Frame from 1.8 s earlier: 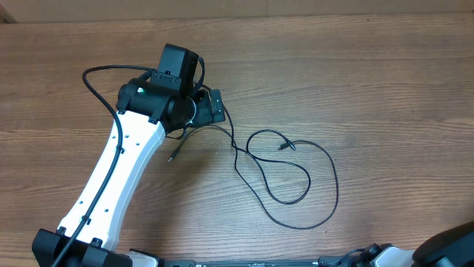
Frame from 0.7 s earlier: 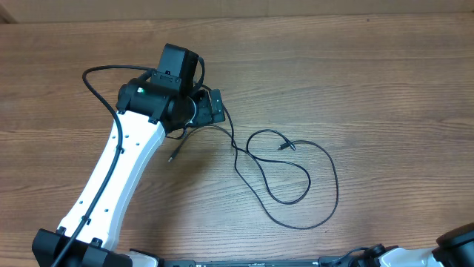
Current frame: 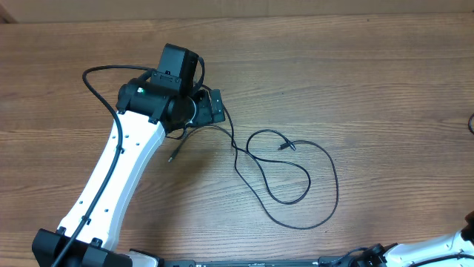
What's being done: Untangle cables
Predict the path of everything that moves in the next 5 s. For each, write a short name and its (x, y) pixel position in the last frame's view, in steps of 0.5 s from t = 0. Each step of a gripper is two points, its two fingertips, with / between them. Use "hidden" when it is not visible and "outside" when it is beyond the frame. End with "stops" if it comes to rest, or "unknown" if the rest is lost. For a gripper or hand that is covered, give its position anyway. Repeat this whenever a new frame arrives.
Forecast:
robot's right gripper: outside outside outside (458, 106)/outside (469, 84)/outside outside outside outside outside outside outside

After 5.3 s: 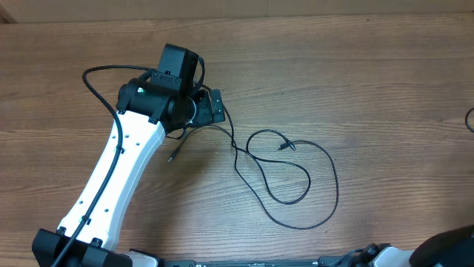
robot's left gripper: (183, 120)/(220, 111) (183, 120)/(220, 111) (183, 120)/(220, 111) (183, 120)/(220, 110) (185, 113)/(222, 104) (173, 120)/(213, 116) (158, 151)/(201, 148) (171, 148)/(211, 142) (179, 148)/(217, 142) (159, 148)/(195, 132) (156, 153)/(190, 134)
robot's right gripper: outside (351, 107)/(376, 135) (304, 143)/(331, 167) (287, 151)/(315, 171) (267, 160)/(297, 176) (261, 162)/(292, 174) (261, 159)/(292, 172) (260, 158)/(291, 170) (250, 172)/(280, 170) (243, 164)/(273, 148) (251, 166)/(269, 153)

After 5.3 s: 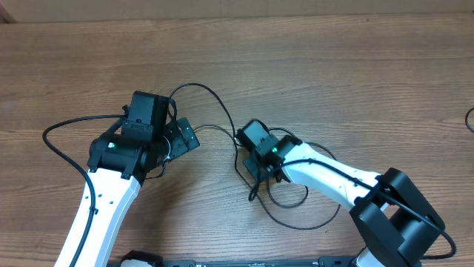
black cable with silver plug: (244, 147) (248, 88) (415, 31) (449, 59) (430, 51) (411, 43) (407, 42) stops
robot's right gripper: (260, 159)/(260, 159) (277, 59)/(277, 59) outside (471, 21)/(472, 21) (412, 8)/(439, 15) (397, 38)/(428, 56) (341, 88)/(367, 108) (306, 101)/(332, 113) (308, 119)/(333, 126) (305, 150)/(327, 155) (297, 155)/(315, 162)

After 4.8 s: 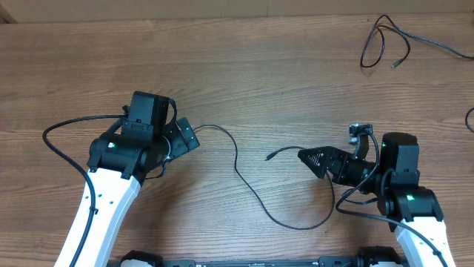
thin black cable: (259, 177) (259, 177) (259, 177) (259, 177) (259, 177) (259, 177) (259, 177) (257, 177) (266, 158) (292, 108) (314, 85)
robot's right gripper: (300, 154)/(319, 160) (285, 164)/(302, 169) (265, 170)/(286, 171) (257, 176)/(283, 173) (237, 197)/(260, 183) (244, 192)/(257, 184) (246, 186)/(249, 185) (242, 184)/(242, 184) (262, 143)/(262, 143) (290, 21)/(290, 21) (328, 16)/(328, 16)

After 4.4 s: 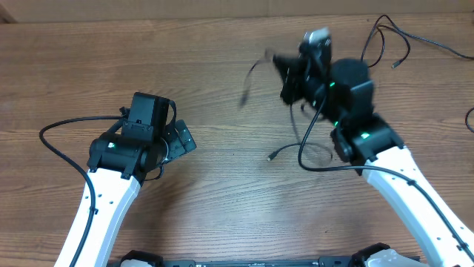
thin black cable: (287, 113) (310, 90) (332, 67) (446, 78) (430, 111) (413, 122) (399, 130) (394, 129) (389, 128) (386, 125) (383, 119)
robot's right gripper: (279, 50)/(279, 50) (328, 15)/(328, 15) outside outside outside outside (457, 104)/(457, 104) (422, 108)/(435, 140) (451, 88)/(467, 127) (418, 141)/(431, 161) (400, 163)/(408, 177)

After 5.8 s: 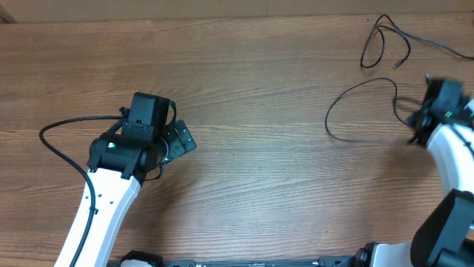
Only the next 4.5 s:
robot's right gripper: (437, 127)/(437, 127) outside (411, 92)/(441, 119) (390, 93)/(413, 122) (391, 114)/(417, 138) (392, 108)/(419, 130) (375, 108)/(407, 127) (369, 116)/(402, 134) (371, 116)/(403, 135) (359, 114)/(392, 127)

